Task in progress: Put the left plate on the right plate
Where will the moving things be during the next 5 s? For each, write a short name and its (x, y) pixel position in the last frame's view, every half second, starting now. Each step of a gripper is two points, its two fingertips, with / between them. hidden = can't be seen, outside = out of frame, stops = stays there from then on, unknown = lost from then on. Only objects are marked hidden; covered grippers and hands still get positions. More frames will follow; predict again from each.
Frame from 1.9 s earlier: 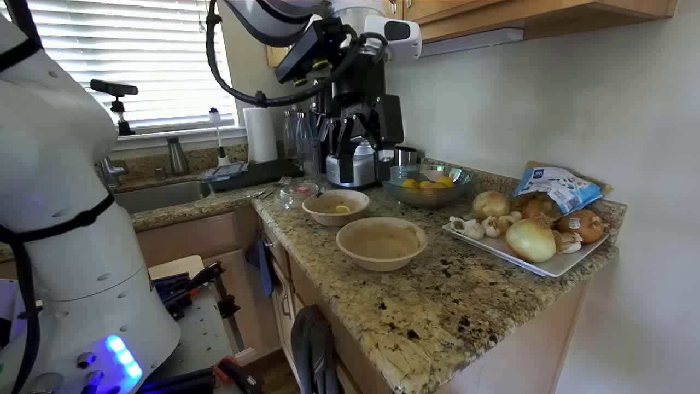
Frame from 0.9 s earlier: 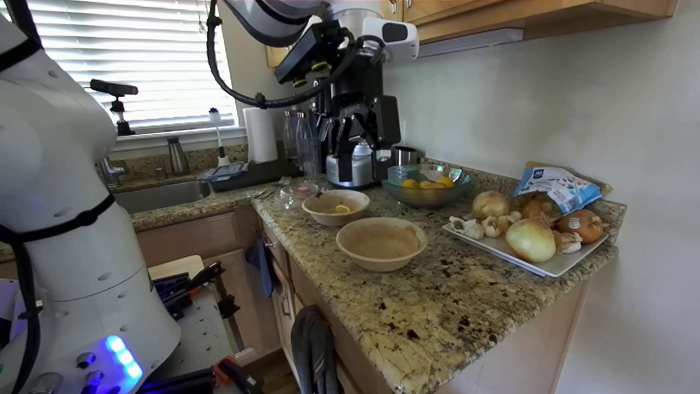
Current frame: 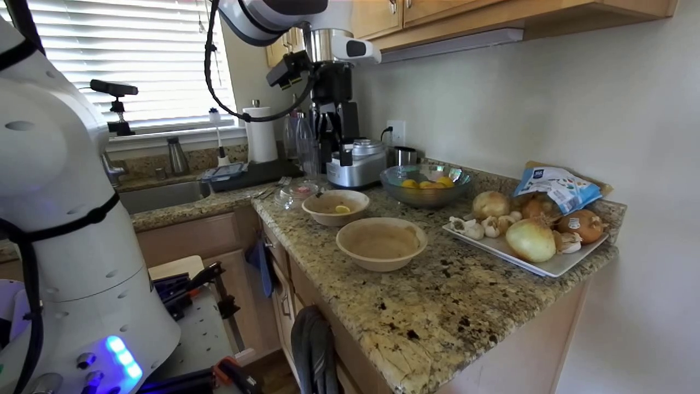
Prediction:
gripper: (348, 165)/(329, 162) (341, 167)/(328, 160) (327, 181)/(327, 168) (323, 186)/(324, 172) (321, 190)/(324, 175) (317, 206)/(324, 187) (317, 210)/(325, 191) (319, 210)/(327, 191) (329, 219)/(337, 201) (333, 222)/(337, 214) (337, 216)/(338, 215)

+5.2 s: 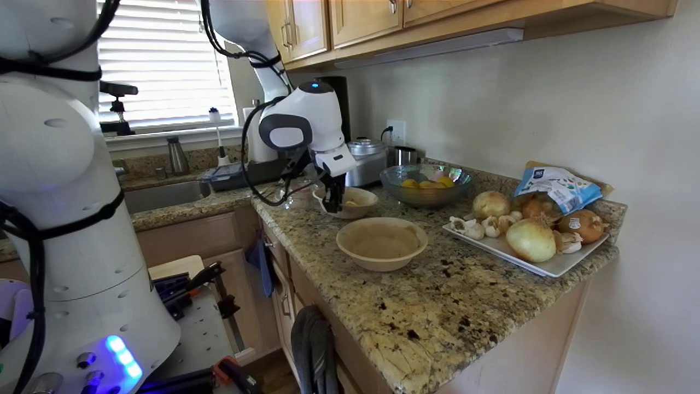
beige bowl with lemon wedge: (345, 202) (347, 184) (350, 182) (349, 182) (355, 182) (372, 188) (389, 198) (398, 206) (397, 210) stops
gripper: (339, 212)/(340, 210) (343, 194)/(343, 193) (346, 192)/(346, 190) (345, 192)/(346, 190) (349, 193)/(350, 192) (364, 199)/(364, 197) (373, 212)/(374, 210) (378, 220)/(379, 218) (376, 224)/(378, 223) (376, 225)/(377, 223) (375, 231)/(376, 229)

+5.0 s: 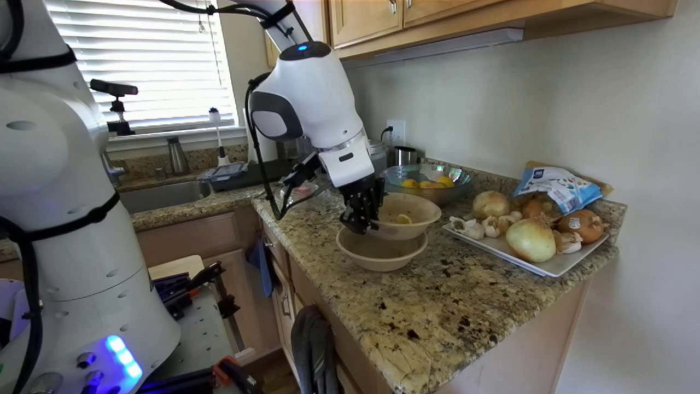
beige bowl with lemon wedge: (398, 216) (391, 229) (385, 234) stops
gripper: (375, 231)/(376, 229) (367, 246)/(368, 244) (359, 255)/(361, 253) (353, 259)/(358, 251) (351, 254)/(364, 231) (346, 250)/(363, 218) (348, 245)/(361, 215) (354, 248)/(361, 232) (358, 250)/(360, 247) stops

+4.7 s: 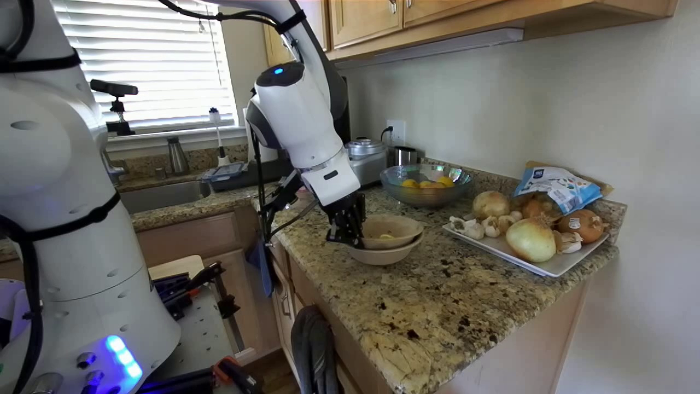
gripper: (359, 248)/(360, 245) (361, 249)/(362, 247) (358, 249)/(359, 246) (352, 252)/(360, 234) (348, 248)/(356, 218) (350, 245)/(356, 218) (349, 269)/(356, 242) (346, 264)/(353, 237) (345, 262)/(352, 235) (347, 257)/(354, 230) (346, 240)/(353, 213)

